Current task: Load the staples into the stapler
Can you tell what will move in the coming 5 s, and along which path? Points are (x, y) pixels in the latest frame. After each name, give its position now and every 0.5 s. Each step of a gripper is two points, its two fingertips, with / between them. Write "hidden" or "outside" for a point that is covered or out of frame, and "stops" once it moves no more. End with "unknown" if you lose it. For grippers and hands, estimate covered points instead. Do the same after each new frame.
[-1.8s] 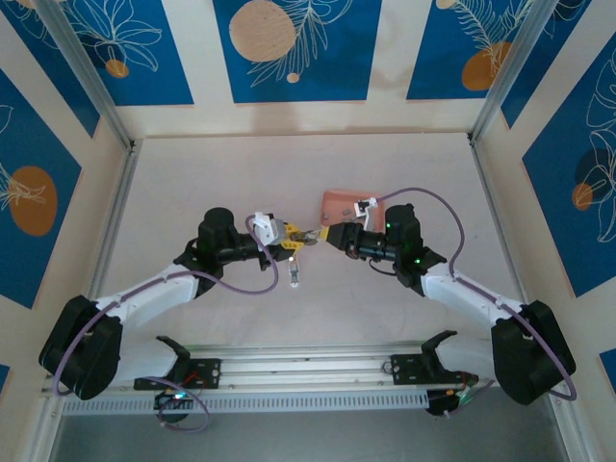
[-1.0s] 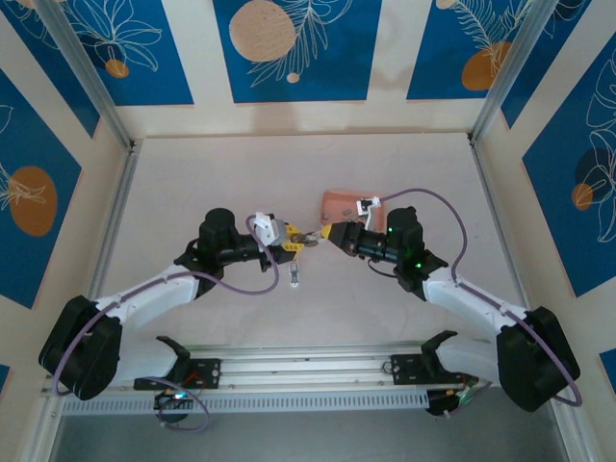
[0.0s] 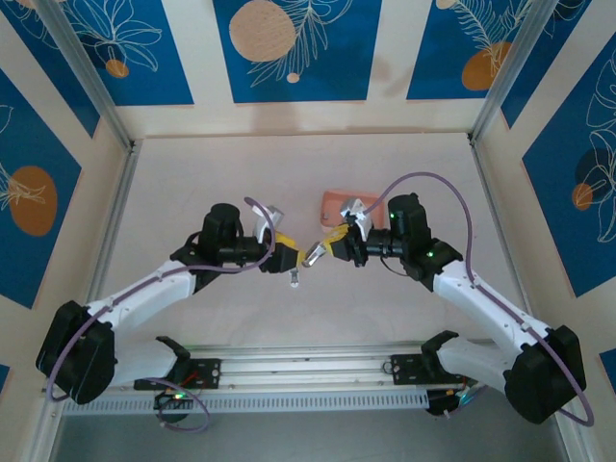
grey metal stapler: (316, 253) (314, 253) (313, 251) (312, 249) (309, 244) (304, 233) (298, 223) (297, 224) (298, 225) (303, 232) (316, 255)
robot's left gripper: (295, 244)/(304, 254) (302, 249)/(309, 258) (305, 250)/(310, 257) (306, 251)/(310, 256) (305, 249)/(308, 252) (298, 234)/(301, 237) (290, 227)/(295, 229) (290, 228)/(295, 230) (291, 229)/(296, 231) (282, 228)/(300, 235) (255, 232)/(280, 236)
robot's right gripper: (325, 241)/(327, 237) (321, 241)/(323, 237) (319, 240)/(321, 236) (318, 239)/(319, 235) (317, 236)/(319, 232) (320, 214)/(333, 207) (306, 220)/(322, 221) (297, 220)/(312, 222) (298, 216)/(305, 216) (306, 218)/(312, 218) (316, 248)/(322, 247)

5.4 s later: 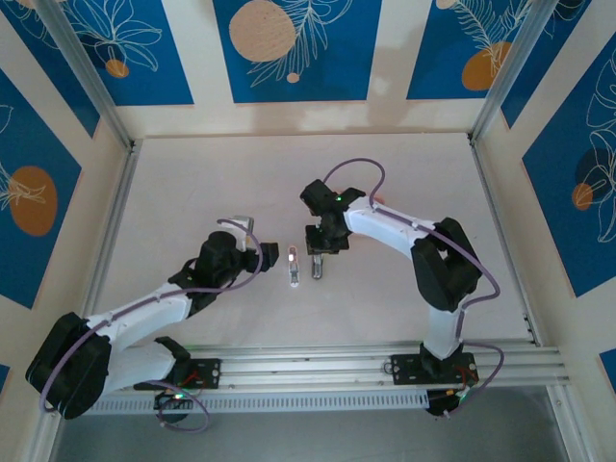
robot's right gripper: (315, 252)/(322, 252) (314, 257)/(320, 256) (312, 256)/(320, 255) (307, 251)/(324, 251) (305, 248)/(324, 247) (304, 254)/(321, 252) (307, 258)/(320, 256) (309, 250)/(327, 248) (334, 241)/(354, 226) (338, 232)/(354, 217) (340, 231)/(352, 222)

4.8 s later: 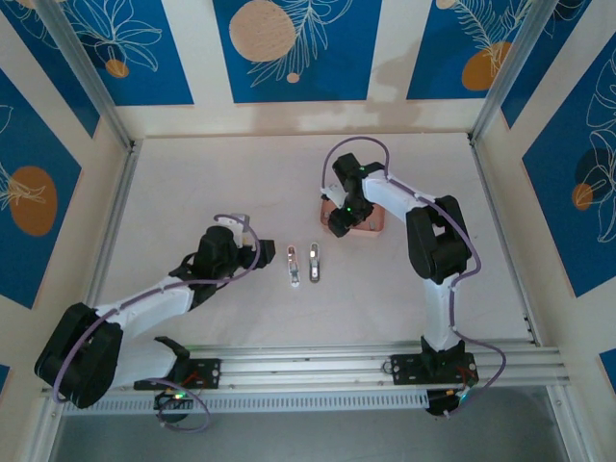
pink plastic tray: (352, 213) (357, 215) (361, 217) (368, 223) (377, 244) (378, 251) stops
robot's left gripper: (245, 240)/(270, 242) (245, 240)/(270, 242) (246, 238)/(271, 240) (247, 237)/(272, 239) (249, 237)/(274, 240) (253, 240)/(277, 243) (256, 237)/(279, 240) (256, 238)/(280, 240) (256, 238)/(280, 241) (257, 237)/(280, 239) (251, 234)/(276, 237)
robot's right gripper: (339, 231)/(353, 220) (341, 231)/(352, 224) (345, 233)/(353, 229) (349, 235)/(355, 234) (352, 245)/(357, 244) (349, 254)/(358, 255) (368, 241)/(380, 242) (366, 244)/(376, 244) (365, 249)/(373, 249) (368, 249)/(373, 249) (365, 245)/(368, 245)

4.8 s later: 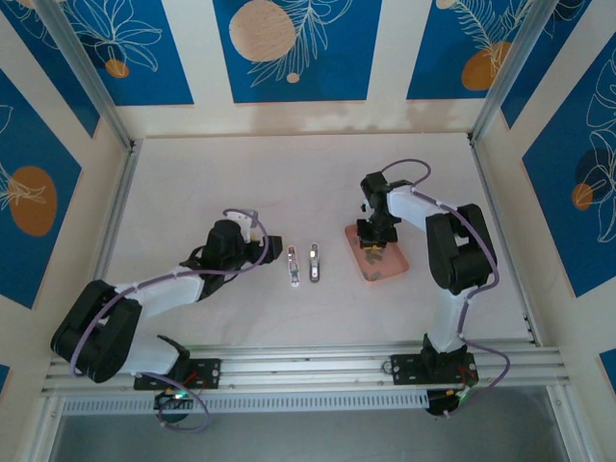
robot's left gripper: (254, 236)/(278, 239) (248, 235)/(274, 238) (246, 235)/(271, 239) (247, 234)/(272, 240) (252, 236)/(276, 243) (254, 239)/(276, 245) (249, 234)/(273, 242) (253, 250)/(276, 262) stops
robot's right gripper: (366, 247)/(370, 247) (358, 240)/(362, 241) (354, 238)/(358, 238) (342, 247)/(346, 247) (326, 260)/(330, 260) (310, 260)/(314, 260) (311, 264)/(315, 264) stops

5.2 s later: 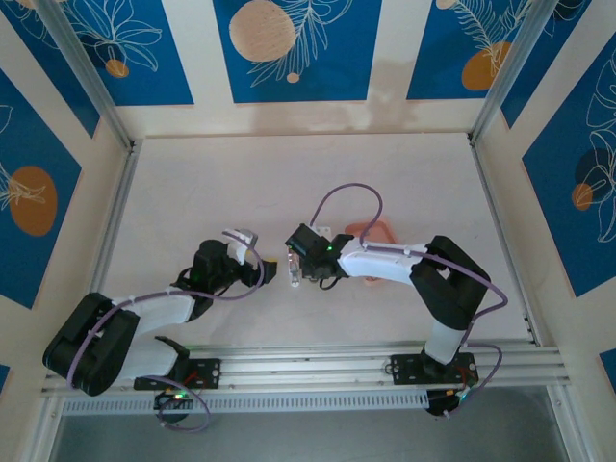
robot's right gripper: (314, 264)/(318, 264) (311, 258)/(315, 258) (312, 261)/(315, 261) (313, 264)/(317, 264) (314, 266)/(318, 266) (313, 269)/(319, 269) (313, 259)/(324, 259) (313, 263)/(322, 264) (316, 268)/(320, 269) (315, 257)/(326, 258) (365, 246)/(380, 246)

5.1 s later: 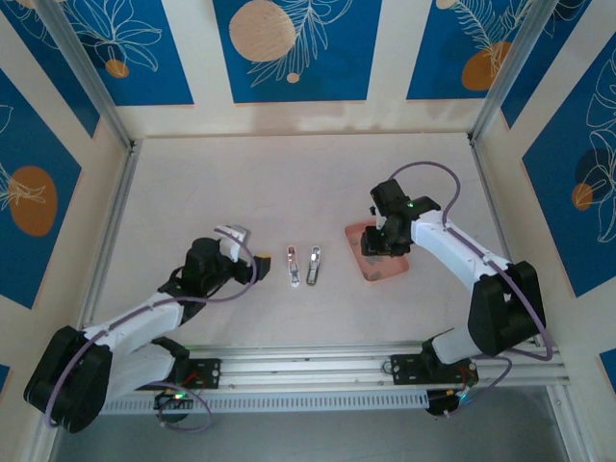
robot's left gripper: (243, 243)/(268, 255) (244, 241)/(268, 252) (245, 239)/(270, 250) (244, 238)/(269, 250) (244, 238)/(269, 250) (243, 237)/(268, 248) (243, 235)/(268, 247) (241, 240)/(266, 252) (236, 243)/(263, 255) (236, 248)/(263, 259) (232, 249)/(260, 257)
robot's right gripper: (368, 251)/(383, 250) (369, 258)/(382, 258) (366, 261)/(378, 261) (363, 258)/(374, 257) (368, 259)/(374, 259) (369, 260)/(374, 259) (367, 244)/(372, 244) (358, 244)/(363, 244) (337, 252)/(342, 251) (301, 263)/(306, 262) (297, 270)/(302, 269)

